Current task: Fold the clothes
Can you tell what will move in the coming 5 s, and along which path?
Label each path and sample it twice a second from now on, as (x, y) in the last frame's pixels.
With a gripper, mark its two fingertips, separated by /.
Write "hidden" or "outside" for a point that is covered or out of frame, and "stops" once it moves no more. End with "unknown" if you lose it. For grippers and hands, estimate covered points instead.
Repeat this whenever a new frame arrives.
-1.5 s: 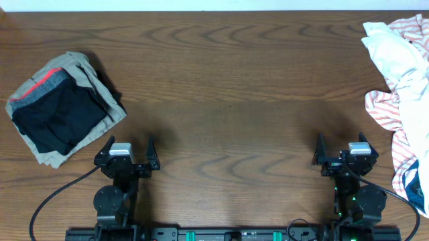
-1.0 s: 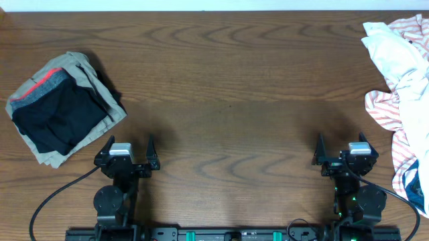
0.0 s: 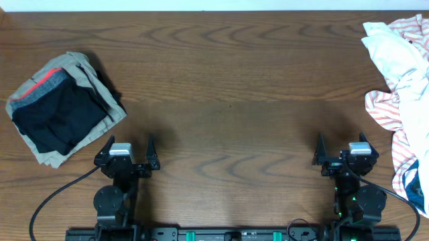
white printed T-shirt: (410, 90) (410, 90) (410, 90) (410, 90) (410, 90) (410, 90) (388, 92) (350, 96) (315, 99) stops
robot's left gripper: (117, 137)/(152, 137) (118, 140)/(152, 139) (112, 128)/(147, 124) (111, 122)/(147, 119) stops
robot's right gripper: (321, 134)/(359, 134) (328, 134)/(367, 138) (330, 113)/(368, 115) (414, 115)/outside outside (420, 146)/outside (418, 104)/(418, 104) (285, 86)/(285, 86) (234, 82)/(252, 72) (278, 104)/(297, 100) (281, 136)/(304, 132)

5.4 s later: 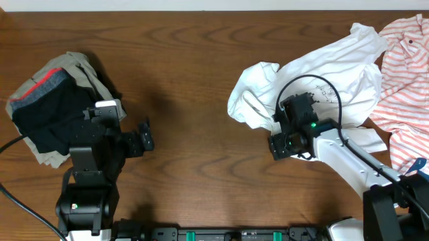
white printed T-shirt: (315, 98) (314, 96) (263, 109) (251, 112) (251, 112) (251, 112) (251, 112) (251, 112) (251, 112) (251, 112) (236, 113)
robot's left gripper: (112, 121)/(148, 118) (113, 121)/(149, 118) (113, 121)/(149, 118) (120, 136)/(155, 133) (153, 159)/(180, 152) (172, 165)/(192, 156) (185, 158)/(204, 147) (187, 137)/(205, 126) (187, 138)/(204, 128) (197, 139)/(198, 139) (174, 121)/(175, 121)
robot's right gripper: (272, 148)/(292, 142) (281, 147)/(281, 147) (204, 138)/(207, 134) (234, 118)/(257, 102) (284, 107)/(304, 101) (283, 113)/(302, 108) (283, 112)/(302, 107) (284, 112)/(301, 108) (286, 112)/(299, 109) (289, 112)/(297, 110) (299, 115)/(311, 113)

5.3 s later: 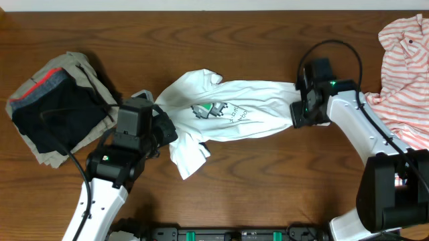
white printed T-shirt: (225, 114) (225, 110) (226, 107) (226, 104) (224, 104) (224, 104) (224, 104) (225, 103) (229, 104) (244, 101) (255, 101)
robot's left gripper: (171, 122)/(172, 121) (171, 122)/(171, 122) (171, 122)/(171, 122) (171, 122)/(171, 122) (170, 122)/(171, 121) (170, 122)/(171, 121) (170, 122)/(171, 121) (170, 122)/(171, 121) (169, 118)/(170, 118) (166, 107)/(167, 106) (157, 87)/(157, 87)
robot's right gripper: (295, 121)/(314, 118) (293, 121)/(304, 117) (301, 86)/(301, 86) (309, 85)/(328, 80) (298, 99)/(319, 94) (293, 97)/(312, 88) (298, 88)/(310, 84) (308, 89)/(308, 89) (321, 89)/(321, 89) (346, 84)/(346, 84) (385, 70)/(385, 70)

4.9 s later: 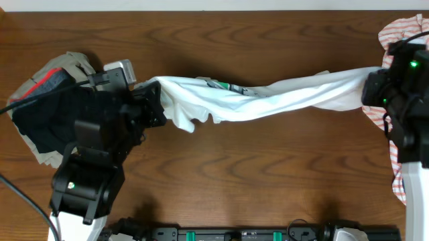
white printed T-shirt: (256, 98) (252, 107) (250, 111) stops
robot's left gripper: (158, 85)/(158, 85) (159, 87)/(159, 87) (155, 99)/(180, 92) (165, 102)/(189, 95) (177, 105)/(191, 100) (180, 109)/(191, 104) (181, 107)/(191, 103) (188, 102)/(188, 102) (182, 77)/(182, 77) (172, 82)/(172, 82) (123, 90)/(124, 91)
robot's right gripper: (381, 72)/(381, 72) (374, 79)/(374, 79) (363, 88)/(363, 88) (362, 88)/(362, 88) (362, 88)/(362, 88) (362, 88)/(362, 88) (362, 88)/(362, 88) (362, 88)/(362, 88) (362, 87)/(362, 87) (363, 87)/(363, 87) (407, 80)/(407, 80)

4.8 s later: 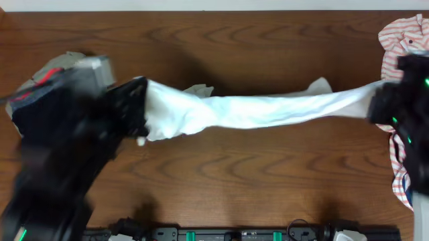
white printed T-shirt: (249, 108) (253, 116) (253, 96) (293, 69) (291, 69) (290, 70) (285, 76) (276, 85) (268, 94) stops
robot's left gripper: (143, 83)/(144, 83) (136, 60)/(137, 60) (164, 10)/(165, 10) outside (161, 16)/(162, 16) (237, 33)/(237, 33) (262, 73)/(263, 73) (249, 102)/(249, 102) (215, 133)/(215, 133) (221, 64)/(226, 64) (229, 44)/(242, 47)
robot's right gripper: (388, 84)/(388, 84) (397, 61)/(397, 61) (351, 36)/(351, 36) outside (344, 46)/(344, 46) (357, 52)/(357, 52) (357, 54)/(357, 54) (357, 56)/(357, 56) (357, 57)/(357, 57) (363, 55)/(363, 55) (363, 55)/(363, 55)

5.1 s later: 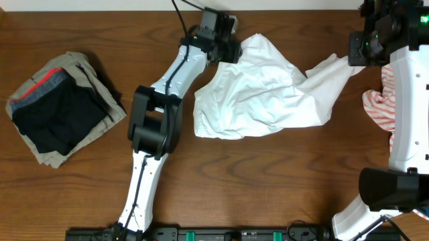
white printed T-shirt: (268, 94) (268, 94) (268, 94) (268, 94) (268, 94) (268, 94) (268, 94) (268, 94) (270, 85) (272, 74) (272, 73)
robot's left gripper: (230, 50)/(243, 52) (238, 57)/(250, 59) (245, 59)/(257, 62) (244, 56)/(256, 59) (249, 59)/(261, 62) (249, 58)/(261, 61) (244, 58)/(257, 61) (250, 62)/(257, 64) (248, 60)/(248, 60) (248, 19)/(248, 19) (236, 21)/(241, 22)

